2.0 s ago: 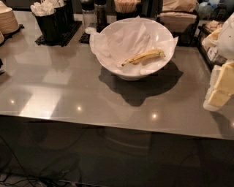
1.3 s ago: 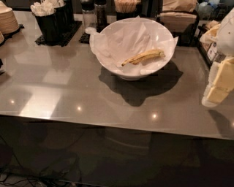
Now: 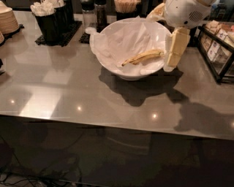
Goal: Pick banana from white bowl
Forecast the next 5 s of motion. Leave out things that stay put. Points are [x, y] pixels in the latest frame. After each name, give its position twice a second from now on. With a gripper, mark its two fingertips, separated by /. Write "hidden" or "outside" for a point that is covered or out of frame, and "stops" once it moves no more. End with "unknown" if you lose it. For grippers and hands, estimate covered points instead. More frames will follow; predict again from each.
robot gripper: [167, 69]/[148, 19] [163, 66]/[147, 18] [156, 59]/[142, 16] [150, 56]/[138, 17] [145, 60]/[137, 22] [143, 64]/[135, 29] [140, 64]/[135, 34] [136, 62]/[133, 41] [137, 65]/[133, 42] [135, 66]/[131, 44] [134, 66]/[131, 48]

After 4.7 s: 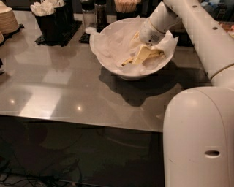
spotted yellow banana: [144, 57] [144, 57] [144, 57] [142, 56] [145, 54] [149, 50] [152, 46] [152, 45] [150, 43] [149, 43] [161, 42]
robot gripper: [135, 66]/[131, 45] [134, 66]/[130, 49] [133, 65]/[130, 53] [132, 63]/[130, 56] [134, 59]/[132, 53] [137, 52]/[134, 46] [140, 45]/[137, 38] [143, 39]/[141, 32] [146, 34]/[144, 27] [153, 31]/[151, 24] [168, 30]/[165, 23]

